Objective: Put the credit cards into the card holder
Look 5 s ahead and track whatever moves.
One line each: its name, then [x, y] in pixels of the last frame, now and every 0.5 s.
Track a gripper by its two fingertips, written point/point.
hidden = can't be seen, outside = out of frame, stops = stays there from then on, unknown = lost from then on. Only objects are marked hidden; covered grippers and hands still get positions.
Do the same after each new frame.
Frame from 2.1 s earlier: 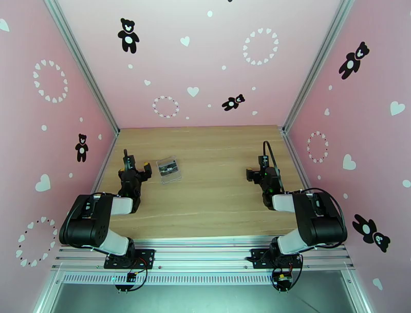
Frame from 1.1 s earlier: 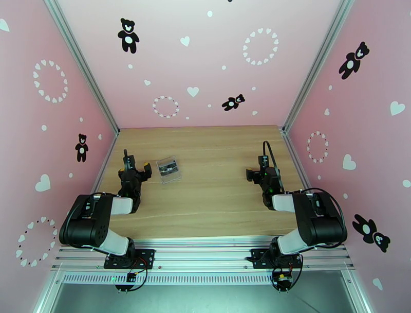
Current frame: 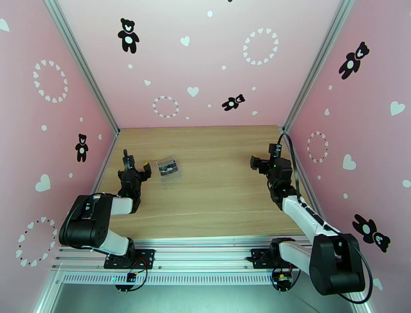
clear plastic tray with cards: [169, 170] [169, 170] [169, 170] [169, 171] [168, 173] [172, 174] [172, 174] [172, 174] [171, 172] [197, 171] [217, 170]
left gripper: [122, 170]/[146, 164] [120, 160]/[141, 155] [138, 163]/[155, 166] [146, 161]/[160, 165] [152, 159]/[162, 162] [153, 159]/[166, 159] [141, 169]/[157, 171] [142, 173]/[158, 176] [143, 174]/[159, 176] [139, 174]/[156, 174] [138, 177]/[155, 177]
right gripper: [254, 156]/[278, 158] [220, 164]/[236, 155] [193, 167]/[202, 157] [182, 175]/[188, 164] [175, 186]/[178, 173] [185, 174]/[190, 162] [179, 163]/[183, 153] [179, 165]/[181, 157] [179, 167]/[179, 163] [206, 165]/[207, 162] [226, 165]/[226, 161]

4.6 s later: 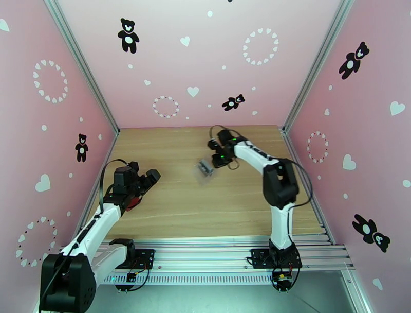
clear plastic tray with cards: [204, 171] [220, 169] [235, 168] [250, 167] stops
red card holder: [130, 199] hidden hidden hidden hidden hidden [132, 198] [171, 186] [191, 184] stops
left gripper: [138, 174]/[155, 174] [138, 178]/[155, 178] [138, 182]/[155, 181] [137, 187]/[155, 185] [129, 186]/[147, 185] [123, 186]/[141, 186] [119, 185]/[137, 189] [162, 178]/[173, 185] [175, 180]/[185, 187] stops
right gripper: [213, 164]/[214, 161] [229, 165]/[229, 161] [244, 165]/[245, 162] [259, 166]/[260, 162] [261, 162]/[267, 155] [249, 165]/[259, 157] [237, 170]/[249, 160] [230, 173]/[241, 163] [212, 175]/[221, 165] [196, 180]/[202, 170] [193, 189]/[196, 181]

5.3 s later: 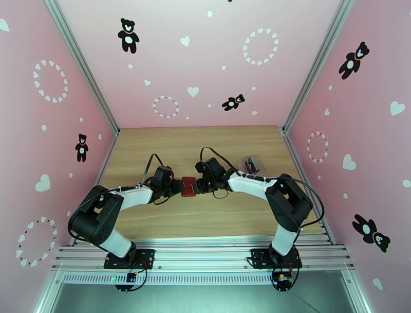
red card holder: [189, 187] [191, 186] [192, 186] [193, 186] [192, 186] [192, 186] [186, 194] [182, 203] [192, 203] [196, 201] [197, 201]
left gripper: [178, 181]/[184, 187] [180, 181]/[187, 187] [183, 182]/[187, 188] [183, 182]/[187, 188] [183, 182]/[187, 188] [183, 182]/[187, 188] [171, 183]/[177, 187] [159, 184]/[167, 188] [162, 187]/[170, 191] [183, 187]/[190, 192] [192, 192]/[199, 196]
right gripper: [193, 189]/[195, 183] [189, 177]/[193, 171] [190, 181]/[193, 176] [190, 184]/[191, 181] [193, 182]/[193, 179] [195, 180]/[195, 177] [191, 184]/[191, 181] [188, 188]/[188, 186] [196, 194]/[196, 189] [206, 195]/[207, 191] [214, 197]/[215, 192]

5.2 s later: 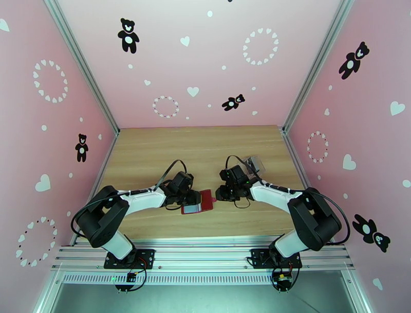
left gripper: [193, 194]/[200, 199] [192, 194]/[198, 198] [190, 192]/[196, 197] [187, 191]/[194, 195] stops
right gripper: [216, 197]/[218, 192] [218, 191]/[220, 184] [230, 180]/[235, 175] [242, 169]/[249, 165] [244, 166]/[252, 164] [244, 165]/[251, 164] [244, 164]/[251, 164] [244, 165]/[251, 164] [243, 165]/[250, 164] [248, 162]/[254, 162] [251, 159]/[258, 159]

